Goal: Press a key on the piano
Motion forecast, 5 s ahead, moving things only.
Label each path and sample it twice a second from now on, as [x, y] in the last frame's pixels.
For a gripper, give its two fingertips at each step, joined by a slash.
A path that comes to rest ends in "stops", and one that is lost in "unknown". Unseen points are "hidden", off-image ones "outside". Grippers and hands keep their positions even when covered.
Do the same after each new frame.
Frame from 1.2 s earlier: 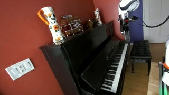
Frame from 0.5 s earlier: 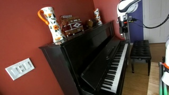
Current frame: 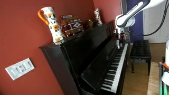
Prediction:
gripper: [122, 47]/[119, 49] [121, 50]/[119, 52] [121, 51]/[119, 53] [121, 56]/[120, 59] [121, 62]/[121, 62] [122, 64]/[122, 64] [121, 65]/[121, 65] stops

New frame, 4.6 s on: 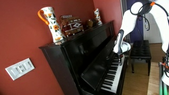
gripper: [121, 65]/[121, 65] [121, 65]/[121, 65] [121, 66]/[121, 66] [120, 65]/[120, 65] [121, 66]/[121, 66] [121, 66]/[121, 66] [121, 66]/[121, 66] [120, 65]/[120, 65] [118, 62]/[118, 63] [118, 58]/[118, 61] [119, 55]/[118, 58]

